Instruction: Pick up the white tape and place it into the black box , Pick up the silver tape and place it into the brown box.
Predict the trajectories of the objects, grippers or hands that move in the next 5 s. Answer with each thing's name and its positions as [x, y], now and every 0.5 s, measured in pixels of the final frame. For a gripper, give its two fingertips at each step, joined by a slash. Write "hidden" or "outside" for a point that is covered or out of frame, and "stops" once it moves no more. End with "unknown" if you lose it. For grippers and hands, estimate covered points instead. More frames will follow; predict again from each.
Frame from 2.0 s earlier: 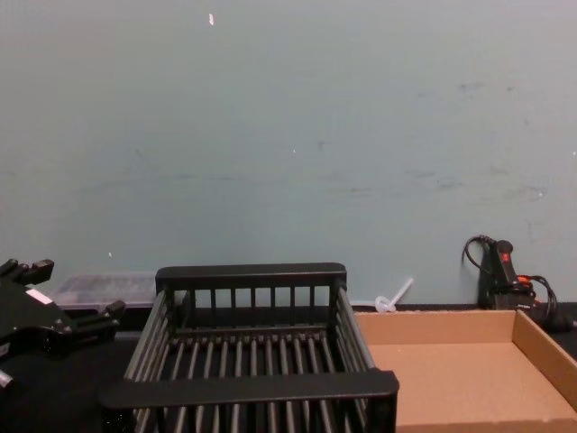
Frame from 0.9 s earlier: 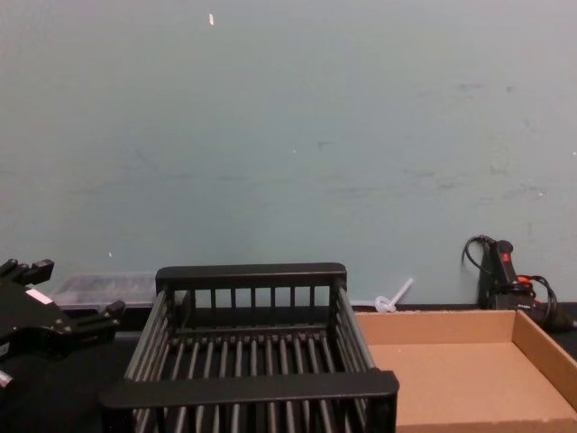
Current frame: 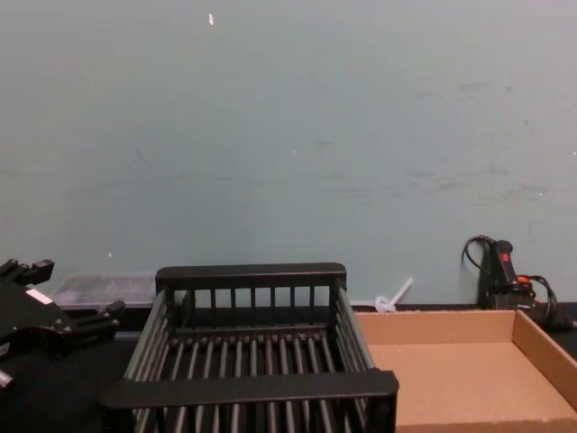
white tape roll: hidden [537, 373] [489, 348] [420, 320] [365, 303] [330, 294] [298, 319] [286, 342] [294, 352] stops
right gripper: outside [559, 343]/[570, 333] [510, 321]/[521, 312] [443, 295]/[453, 287] [389, 278]/[400, 271] [353, 268]/[364, 261] [335, 266]/[353, 255] [325, 270]/[361, 252] [314, 277]/[373, 247] [318, 279]/[382, 246] [371, 293]/[434, 257]

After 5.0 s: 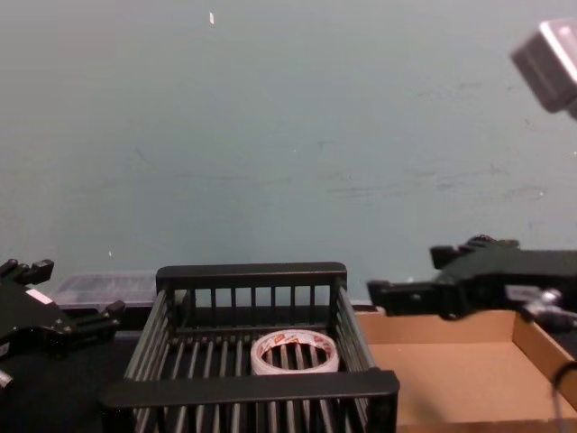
right gripper: [371, 293]/[434, 257] [428, 385]/[485, 328] [433, 431]/[479, 411] outside outside outside outside outside outside outside [453, 427]/[471, 412]

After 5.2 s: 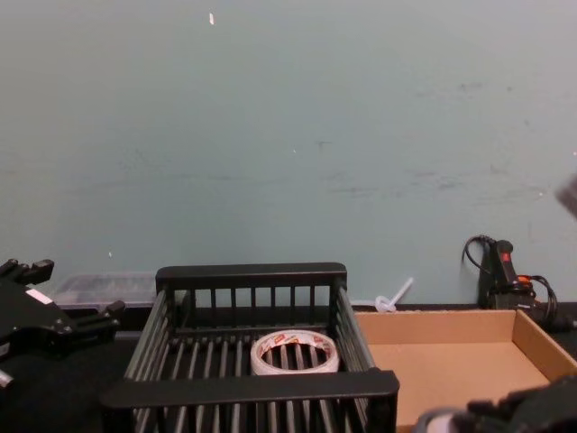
silver tape roll: [451, 431] [492, 376] [507, 364] [507, 377] [508, 391] [508, 396] stops
right gripper: [453, 427]/[471, 412] [496, 357]/[511, 347] [511, 346]/[527, 339] [503, 349]/[534, 336] [495, 352]/[541, 332] [499, 346]/[550, 323] [511, 332]/[561, 309] [523, 318]/[573, 296] [529, 321]/[575, 297] [531, 333]/[575, 309] [531, 336]/[575, 311]

